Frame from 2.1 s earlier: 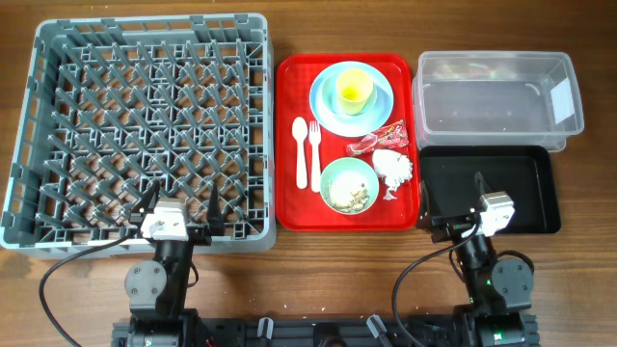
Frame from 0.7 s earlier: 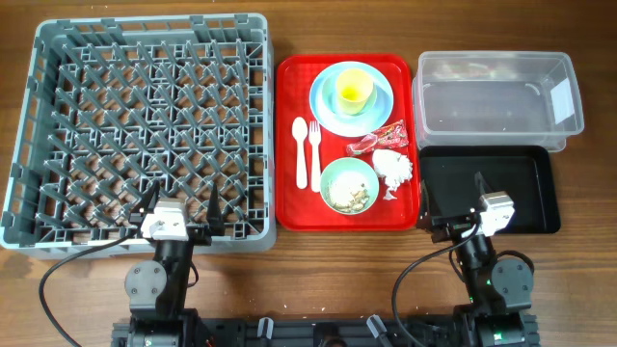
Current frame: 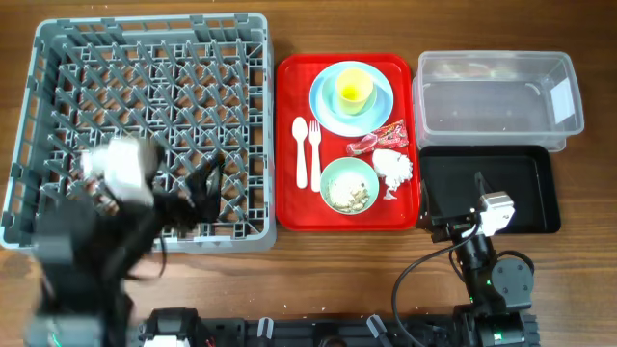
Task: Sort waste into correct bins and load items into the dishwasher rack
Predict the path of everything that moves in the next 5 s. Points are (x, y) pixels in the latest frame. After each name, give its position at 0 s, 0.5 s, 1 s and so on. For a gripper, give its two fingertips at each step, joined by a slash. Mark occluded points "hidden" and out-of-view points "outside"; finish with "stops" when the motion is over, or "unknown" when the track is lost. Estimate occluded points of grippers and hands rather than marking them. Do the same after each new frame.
white plastic spoon: (300, 151) (300, 151) (300, 151) (300, 151) (303, 147) hidden (240, 143) (249, 151) (253, 152) (257, 154) (258, 155)
robot's left gripper: (165, 151)/(220, 160) (265, 109)/(281, 101) (303, 132)/(321, 132) (300, 149)/(311, 149) (297, 142)/(297, 142) (231, 115)/(231, 115) (243, 128)/(244, 128) (232, 133)/(262, 132) (265, 116)/(278, 115) (305, 142)/(321, 142) (318, 149)/(318, 149)

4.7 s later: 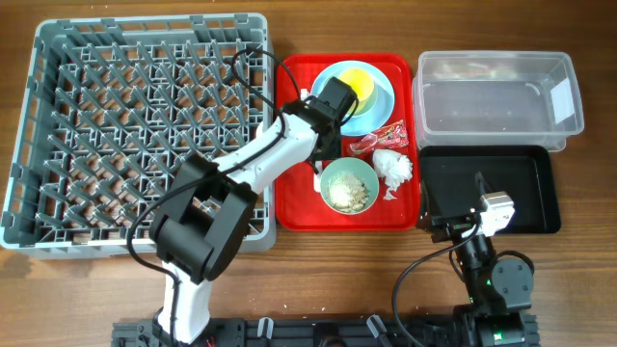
white plastic fork: (316, 155) (300, 142) (250, 150) stops
green bowl: (349, 186) (350, 187) (350, 187) (350, 187) (350, 187) (350, 187) (350, 187) (358, 193) (427, 186) (477, 177) (489, 173)
rice and food scraps: (349, 192) (349, 192) (349, 192) (349, 192) (349, 192) (349, 192) hidden hidden (469, 185) (472, 194) (482, 204)
robot's left gripper: (310, 149)/(325, 148) (300, 135)/(300, 135) (240, 142)/(250, 141) (203, 116)/(241, 109) (64, 133)/(113, 94) stops
robot's right gripper: (425, 181)/(474, 174) (425, 181)/(474, 174) (425, 181)/(475, 174) (425, 181)/(474, 174) (425, 181)/(474, 174) (423, 185)/(467, 181) (346, 180)/(369, 178) (327, 202)/(331, 201) (370, 197)/(370, 197) (470, 164)/(470, 165) (496, 167)/(496, 168)

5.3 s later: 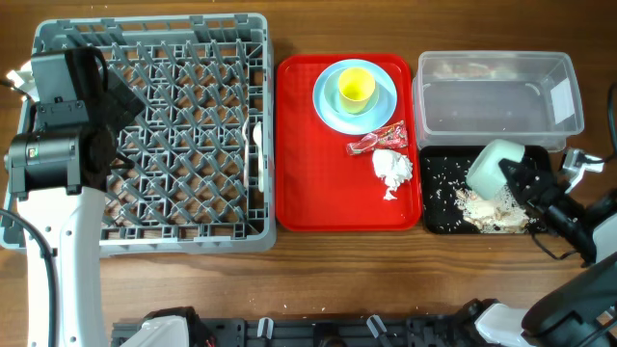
green bowl: (495, 169) (487, 175) (420, 172) (318, 189) (309, 189) stops
crumpled white napkin: (392, 170) (392, 170) (392, 170) hidden (392, 170) hidden (469, 123) hidden (470, 123) stops
red wrapper: (379, 139) (379, 139) (379, 139) (379, 139) (379, 139) (379, 139) (380, 140) (377, 148) (373, 158) stops
robot's right gripper: (501, 162)/(501, 162) (499, 164)/(499, 164) (367, 165)/(367, 165) (321, 181)/(343, 172) (376, 172)/(397, 168) (453, 97)/(453, 97) (433, 89)/(465, 93) (355, 147)/(387, 141) (380, 181)/(381, 181) (359, 157)/(400, 166) (357, 155)/(372, 169)

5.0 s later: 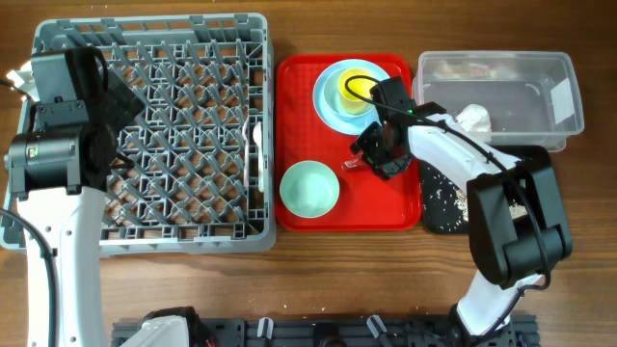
green bowl: (309, 189) (309, 189) (309, 189) (309, 189) (309, 189) (309, 189) (309, 189) (309, 189) hidden hidden (229, 52)
red wrapper: (372, 156) (397, 141) (450, 105) (459, 99) stops
robot's left gripper: (64, 133)/(113, 94) (64, 134)/(113, 94) (64, 133)/(113, 94) (64, 134)/(113, 94) (63, 131)/(112, 92) (155, 112)/(190, 86) (297, 161)/(327, 164) (316, 169)/(341, 173) (328, 198)/(336, 200) (333, 76)/(333, 76) (227, 35)/(227, 34)
robot's right gripper: (357, 154)/(373, 170) (380, 156)/(380, 156) (479, 86)/(520, 113) (524, 155)/(584, 177) (510, 177)/(569, 201) stops

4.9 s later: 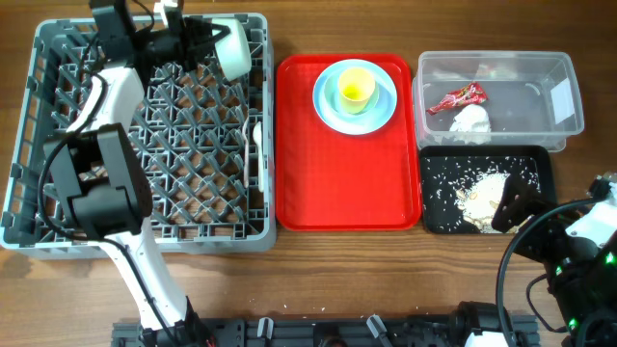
green bowl: (231, 48) (212, 78) (202, 83) stops
yellow cup: (357, 89) (357, 89) (357, 89) (357, 89) hidden hidden hidden hidden (245, 132) (238, 136) (230, 140)
robot's left gripper: (229, 31)/(229, 31) (198, 61)/(197, 54) (157, 99)/(187, 65) (317, 109)/(356, 111) (363, 75)/(383, 79) (368, 99)/(369, 99) (297, 97)/(297, 97) (258, 112)/(258, 112) (243, 129)/(243, 129) (241, 118)/(241, 118) (190, 149)/(218, 123)

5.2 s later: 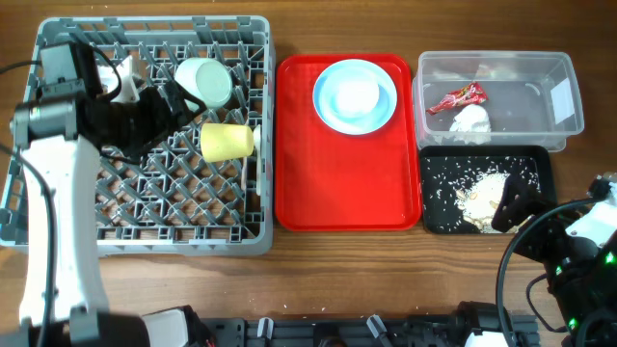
yellow cup: (228, 142) (237, 140) (237, 141) (239, 142) (228, 145) (216, 154) (211, 162) stops
robot's left gripper: (168, 133)/(204, 107) (220, 135)/(226, 130) (236, 132)/(245, 128) (240, 127)/(241, 126) (219, 137)/(222, 132) (167, 165)/(200, 138) (225, 137)/(225, 136) (181, 141)/(181, 141) (248, 143)/(261, 140) (263, 148)/(272, 146) (262, 145)/(274, 143)

